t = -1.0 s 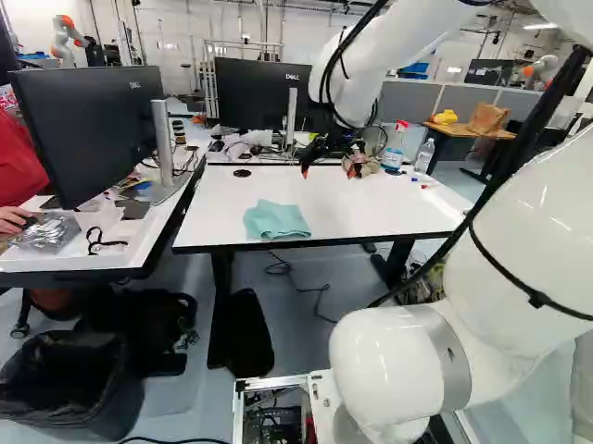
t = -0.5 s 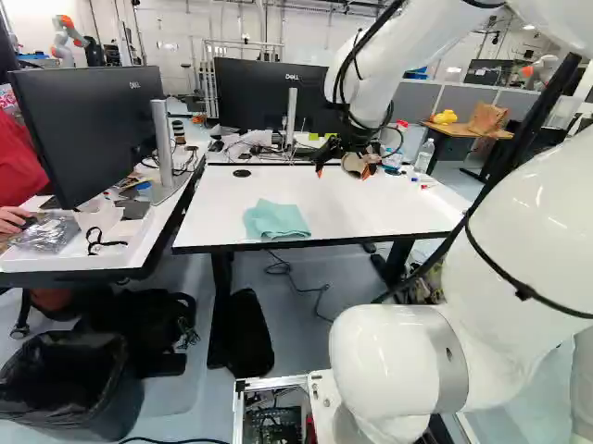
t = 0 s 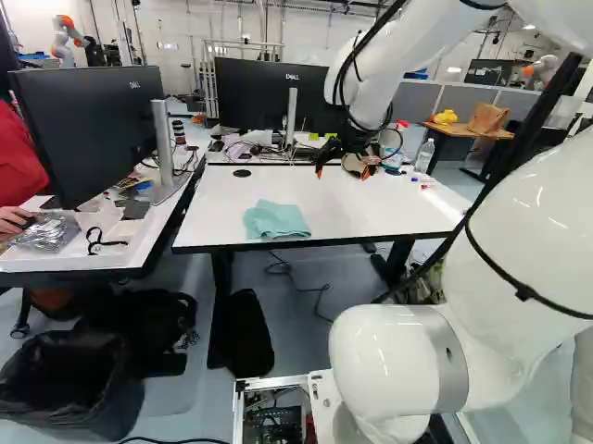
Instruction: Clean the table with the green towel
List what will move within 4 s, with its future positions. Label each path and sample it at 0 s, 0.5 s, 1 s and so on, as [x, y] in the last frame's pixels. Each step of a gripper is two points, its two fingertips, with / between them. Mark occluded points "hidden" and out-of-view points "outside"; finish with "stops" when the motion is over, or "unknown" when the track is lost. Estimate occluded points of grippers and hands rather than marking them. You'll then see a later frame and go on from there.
robot's right gripper: [320, 177]/[360, 179] [318, 179]/[358, 181] [315, 183]/[354, 184] [312, 187]/[350, 188] [309, 192]/[346, 193] [306, 197]/[344, 197] [305, 200]/[344, 200] stops

